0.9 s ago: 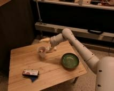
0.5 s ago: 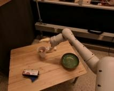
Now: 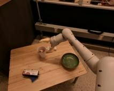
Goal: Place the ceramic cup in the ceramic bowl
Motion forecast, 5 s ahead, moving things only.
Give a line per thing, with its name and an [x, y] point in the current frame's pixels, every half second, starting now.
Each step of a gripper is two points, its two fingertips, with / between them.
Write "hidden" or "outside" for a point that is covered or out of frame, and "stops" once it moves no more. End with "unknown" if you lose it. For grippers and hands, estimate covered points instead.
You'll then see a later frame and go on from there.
robot's right gripper: [47, 50]/[40, 42] [47, 50]/[40, 42] [47, 50]/[40, 42] [52, 48]/[43, 41] [56, 46]/[47, 41] [51, 47]/[41, 44] [50, 48]/[40, 46] [51, 50]/[40, 48] [51, 50]/[41, 48] [49, 50]/[42, 49] [49, 50]/[42, 48]

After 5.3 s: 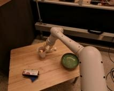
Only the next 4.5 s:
pale ceramic cup: [42, 52] [42, 51] [42, 46] [48, 47] [62, 51] [75, 54] [77, 56] [72, 55] [72, 56] [72, 57]
robot's right gripper: [49, 51]/[42, 49] [45, 50]/[43, 49] [45, 45]/[44, 45] [54, 48]/[54, 48] [68, 53]/[67, 53] [80, 58]/[79, 57] [78, 57]/[78, 56] [74, 58]/[73, 57] [76, 61]/[73, 56] [76, 63]/[70, 53]

